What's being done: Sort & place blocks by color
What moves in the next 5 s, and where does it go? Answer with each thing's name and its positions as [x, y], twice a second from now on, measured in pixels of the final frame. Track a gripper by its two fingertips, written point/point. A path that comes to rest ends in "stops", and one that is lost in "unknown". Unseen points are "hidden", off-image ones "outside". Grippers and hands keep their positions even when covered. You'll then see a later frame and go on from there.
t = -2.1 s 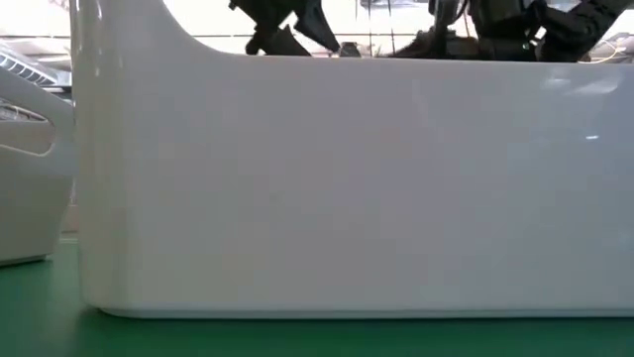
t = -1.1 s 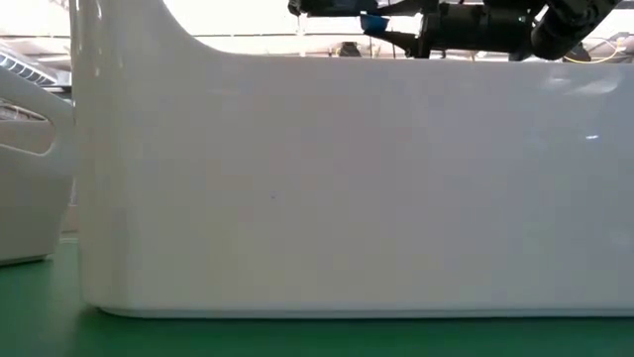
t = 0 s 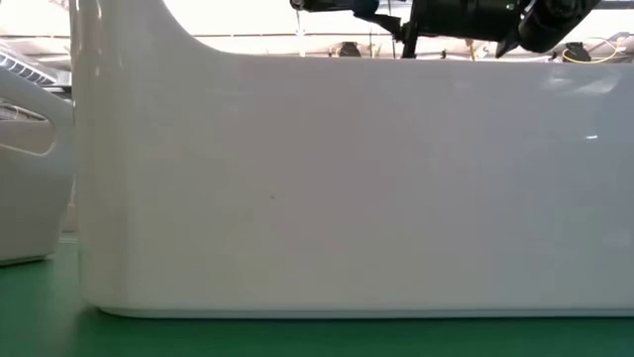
blue block: [366, 5] [361, 5] [348, 13] [319, 22] [343, 2] hidden [406, 10] hidden hidden hidden hidden
left gripper: [369, 7]/[378, 0] [365, 10]/[375, 3] [352, 21]/[362, 14] [324, 31]/[333, 21] [350, 9]/[356, 2] outside [418, 26]/[438, 0] [440, 16]/[451, 0] [462, 6]/[464, 0] [470, 0]/[465, 0] [458, 0]/[451, 0]
right gripper: [362, 0]/[354, 15] [358, 0]/[348, 16] [362, 11]/[353, 33] [381, 63]/[384, 94] [412, 101]/[424, 120] [450, 113]/[472, 126] [511, 132]/[541, 136] [537, 146]/[569, 149] [564, 160]/[597, 161] [578, 167]/[613, 167] [575, 161]/[609, 161]

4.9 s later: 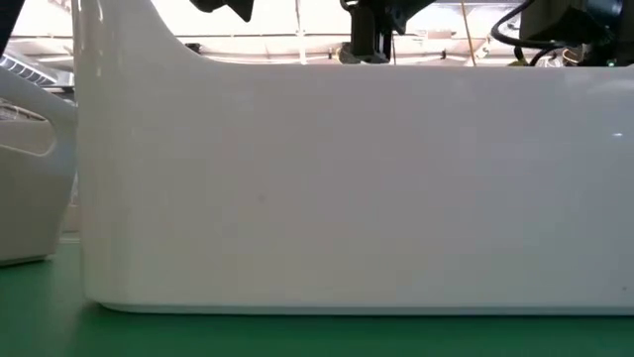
light green cylinder block: hidden hidden hidden hidden hidden hidden [456, 21] [439, 43] [425, 55] [413, 56] [403, 56]
left gripper: [458, 0]/[451, 0] [458, 0]/[451, 0] [458, 0]/[451, 0] [462, 0]/[454, 0] [478, 0]/[461, 0] [458, 0]/[432, 0] [427, 0]/[390, 0] [415, 0]/[373, 0] [402, 37]/[381, 0] [400, 46]/[400, 4] [396, 69]/[403, 28]
right gripper: [575, 164]/[609, 164] [575, 149]/[609, 149] [577, 162]/[609, 162] [579, 173]/[607, 173] [563, 136]/[585, 140] [505, 73]/[517, 95] [453, 15]/[450, 49] [426, 29]/[426, 60] [412, 45]/[419, 67] [402, 48]/[409, 66] [393, 54]/[400, 70]

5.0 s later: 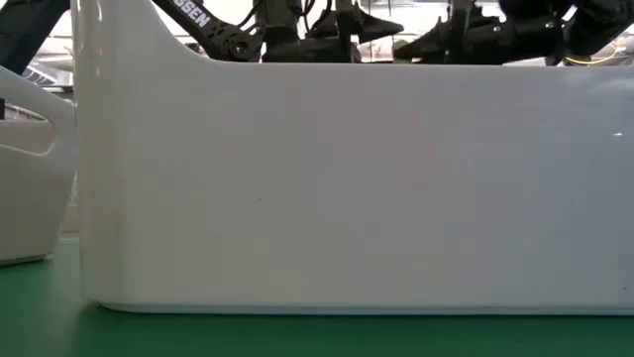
light green cylinder block: [403, 56] [390, 63] [387, 62] [382, 62] [362, 50] [327, 0] hidden hidden hidden hidden hidden
left gripper: [396, 69]/[403, 28] [400, 75]/[407, 35] [401, 75]/[409, 39] [398, 76]/[407, 43] [376, 64]/[380, 39] [309, 10]/[300, 0] [171, 11]/[163, 0] [33, 12]/[27, 0] [16, 46]/[6, 35] [29, 89]/[14, 79] [42, 109]/[26, 98]
right gripper: [393, 54]/[400, 70] [377, 54]/[384, 72] [377, 54]/[385, 76] [388, 60]/[397, 86] [435, 85]/[445, 115] [449, 88]/[459, 118] [439, 82]/[451, 113] [430, 76]/[442, 108] [470, 97]/[490, 120] [523, 126]/[551, 136] [563, 150]/[598, 150]

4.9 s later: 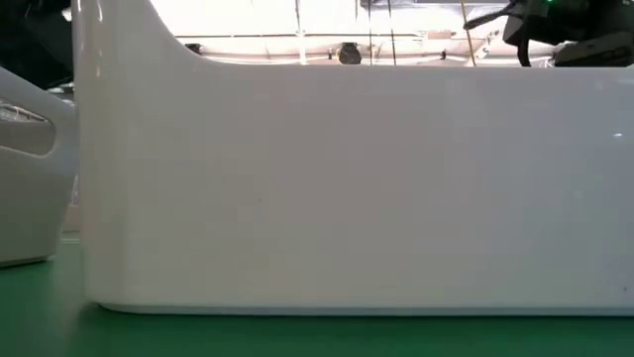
plain wooden block: hidden hidden hidden hidden hidden hidden [371, 33] [334, 13] [320, 20] [313, 26] [289, 41]
left gripper: [40, 124]/[20, 114] [50, 48]/[52, 33] [101, 22]/[111, 0] [180, 29]/[188, 0] [219, 33]/[230, 6] [260, 29]/[271, 10] [333, 9]/[330, 0] [345, 16]/[340, 1] [334, 20]/[335, 6] [325, 26]/[326, 13] [293, 46]/[283, 29]
right gripper: [565, 149]/[599, 149] [558, 156]/[592, 156] [545, 164]/[575, 165] [528, 172]/[550, 175] [457, 120]/[471, 133] [388, 58]/[394, 80] [374, 20]/[377, 38] [339, 0]/[339, 13] [328, 0]/[325, 20] [337, 8]/[332, 31] [362, 48]/[379, 65]

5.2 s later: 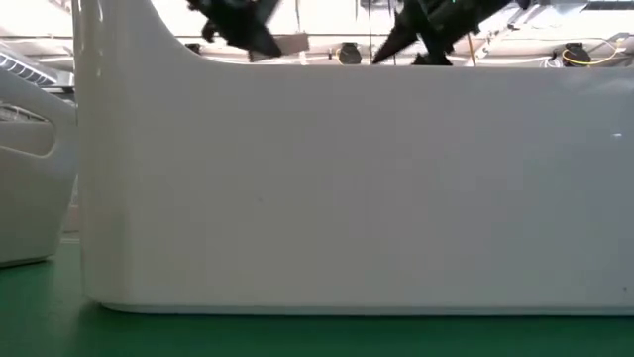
plain wooden block: [279, 47] [71, 46] hidden hidden hidden hidden hidden hidden hidden hidden hidden
left gripper: [280, 55]/[266, 36] [71, 52]/[84, 42] [47, 109]/[66, 106] [47, 139]/[69, 136] [50, 159]/[74, 155] [50, 159]/[74, 155] [50, 159]/[77, 155] [126, 108]/[152, 102] [203, 57]/[226, 50] [242, 25]/[249, 22] [276, 0]/[270, 0]
right gripper: [372, 63]/[398, 79] [381, 104]/[406, 124] [410, 129]/[439, 141] [420, 138]/[450, 146] [426, 144]/[456, 149] [426, 174]/[456, 178] [431, 183]/[451, 186] [404, 139]/[420, 150] [376, 94]/[388, 114] [376, 42]/[381, 54] [392, 0]/[388, 20]

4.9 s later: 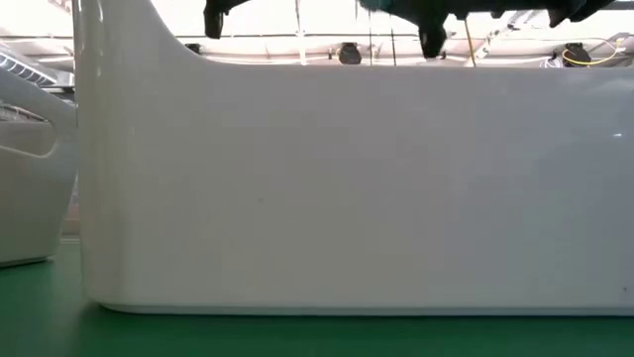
left gripper: [272, 0]/[267, 0] [275, 18]/[272, 0] [269, 44]/[276, 11] [267, 54]/[278, 21] [267, 55]/[278, 22] [267, 55]/[277, 20] [265, 58]/[276, 23] [263, 61]/[275, 26] [263, 61]/[275, 26] [263, 60]/[275, 25] [300, 10]/[297, 0]
right gripper: [376, 0]/[374, 6] [496, 0]/[500, 27] outside outside outside [466, 84]/[495, 99] [428, 124]/[458, 134] [396, 162]/[424, 166] [392, 177]/[413, 180] [381, 139]/[398, 145] [328, 37]/[339, 55]

